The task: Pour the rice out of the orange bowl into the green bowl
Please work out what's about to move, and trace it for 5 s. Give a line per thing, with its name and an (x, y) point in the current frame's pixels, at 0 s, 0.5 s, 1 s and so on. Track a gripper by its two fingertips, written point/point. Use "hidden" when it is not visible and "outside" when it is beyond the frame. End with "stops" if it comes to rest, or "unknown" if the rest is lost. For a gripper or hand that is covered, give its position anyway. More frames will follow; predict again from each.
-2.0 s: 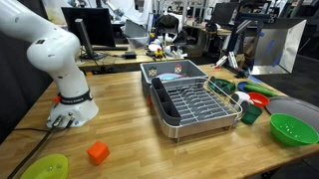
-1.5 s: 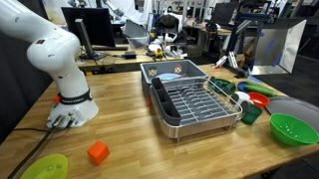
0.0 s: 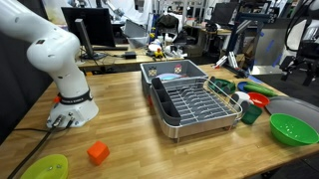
orange bowl: (258, 100) (258, 100) (258, 100) (258, 100) (258, 100) (258, 100) (259, 99) (258, 96) (264, 91) (285, 92) (300, 102)
white rice: (257, 101) (257, 101) (257, 101) (257, 101) (257, 101) (257, 101) (258, 101) (258, 98) (263, 93) (284, 94) (299, 103)
gripper: (304, 85)/(284, 81) (298, 86)/(278, 81) (285, 93)/(267, 89) (281, 98)/(264, 95) (278, 101)/(261, 98) (274, 102)/(261, 100) (270, 103)/(266, 102) (265, 100)/(263, 99) (273, 92)/(271, 92) (298, 89)/(297, 89) (311, 101)/(309, 101)

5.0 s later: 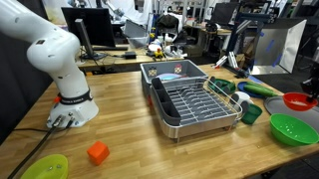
orange bowl: (300, 102) (306, 103) (306, 103) (315, 106) (317, 111) (317, 116) (317, 113) (317, 111) (317, 113) (316, 115) (311, 116)
white rice: (299, 103) (305, 104) (305, 105) (315, 108) (317, 114) (315, 119) (316, 117) (316, 115) (316, 117) (315, 119) (311, 120)
gripper: (311, 101)/(309, 101) (317, 103)/(316, 103) (317, 103)/(316, 103) outside outside outside outside outside outside outside outside

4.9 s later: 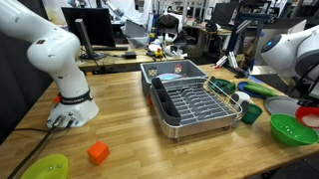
white rice: (311, 120) (309, 119) (310, 118) (310, 117) (308, 117) (307, 118) (306, 118) (305, 119) (305, 121) (306, 124) (304, 128)
gripper: outside outside outside outside/(317, 100) outside/(317, 101) (317, 101)/(316, 102) (317, 101)/(316, 102) (316, 101)/(315, 102) (314, 101)/(314, 103) (314, 104)/(314, 106) (316, 104)/(315, 106)

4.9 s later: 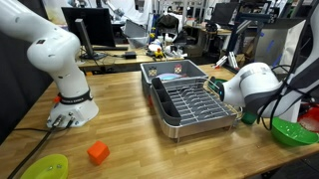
orange bowl: (311, 119) (308, 117) (309, 115) (311, 113) (312, 110) (312, 106) (312, 104) (309, 104) (299, 109) (287, 115) (280, 118)
green bowl: (294, 130) (294, 130) (294, 130) (294, 130) (294, 130) (294, 130) (294, 130) (294, 130) (294, 130) (290, 127) (283, 122)
white rice: (305, 128) (299, 129) (294, 133) (292, 134) (290, 135) (290, 135) (290, 135) (290, 135) (290, 135) (286, 132) (279, 126)
gripper: (317, 104)/(316, 106) (312, 102)/(311, 104) (313, 101)/(313, 103) (314, 98)/(314, 100) (313, 96)/(313, 98) (311, 92)/(311, 94) (308, 89)/(309, 91) (306, 89)/(307, 91) (299, 95)/(299, 97) (286, 103)/(286, 105) (279, 108)/(279, 110)

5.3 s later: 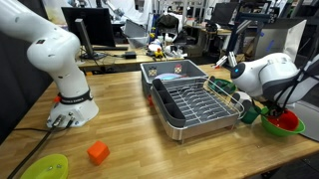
orange bowl: (283, 120) (289, 119) (287, 114) (286, 111) (286, 107) (287, 104) (287, 101) (282, 98) (276, 94) (270, 91) (260, 91)
gripper: (283, 110)/(283, 112) (290, 107)/(290, 108) (290, 102)/(289, 103) (290, 98)/(289, 99) (296, 95)/(295, 97) (295, 94)/(294, 95) (294, 94)/(293, 95) (294, 94)/(293, 95) (292, 89)/(291, 90) (279, 89)/(278, 89) (268, 89)/(266, 89)

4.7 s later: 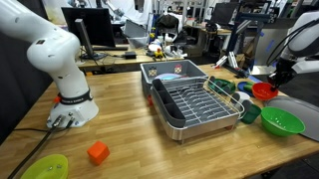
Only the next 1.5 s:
orange bowl: (265, 91) (258, 91) (257, 99) (257, 99)
gripper: (274, 90)/(272, 90) (266, 90)/(265, 90) (266, 98)/(264, 99) (269, 95)/(262, 96)

